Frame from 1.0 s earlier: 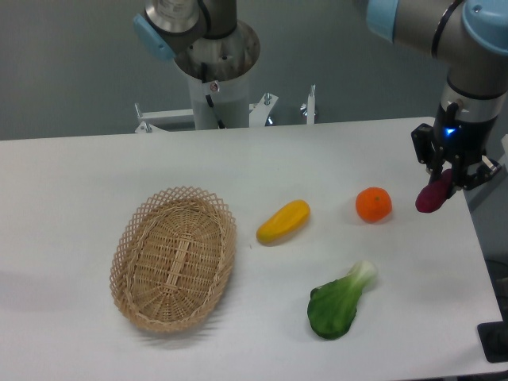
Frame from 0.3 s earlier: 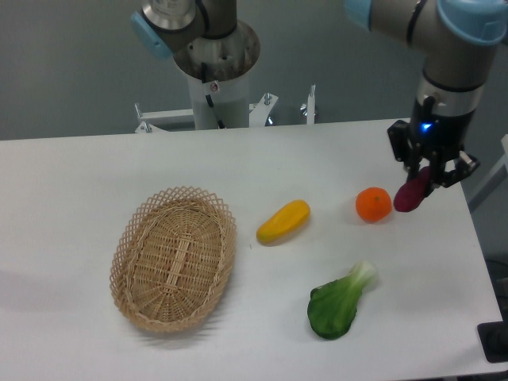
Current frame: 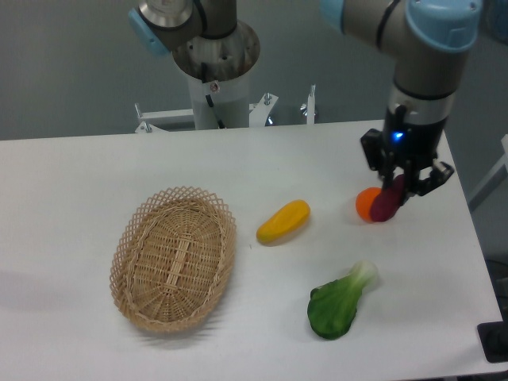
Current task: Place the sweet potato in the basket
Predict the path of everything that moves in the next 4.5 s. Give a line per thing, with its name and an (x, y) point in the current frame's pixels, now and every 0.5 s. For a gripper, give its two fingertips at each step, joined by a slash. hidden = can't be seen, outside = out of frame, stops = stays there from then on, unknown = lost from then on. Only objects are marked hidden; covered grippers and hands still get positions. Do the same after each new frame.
purple sweet potato: (391, 197) (334, 219) (260, 252) (196, 268) (181, 265) stops
gripper: (401, 200)/(390, 194) (340, 221)/(329, 215) (268, 248)/(257, 244) (197, 268)/(188, 264) (184, 266)/(176, 262) (192, 273)/(162, 252) (234, 284)/(193, 268) (348, 264)/(299, 250) (432, 222)/(381, 202) (444, 205)/(397, 180)

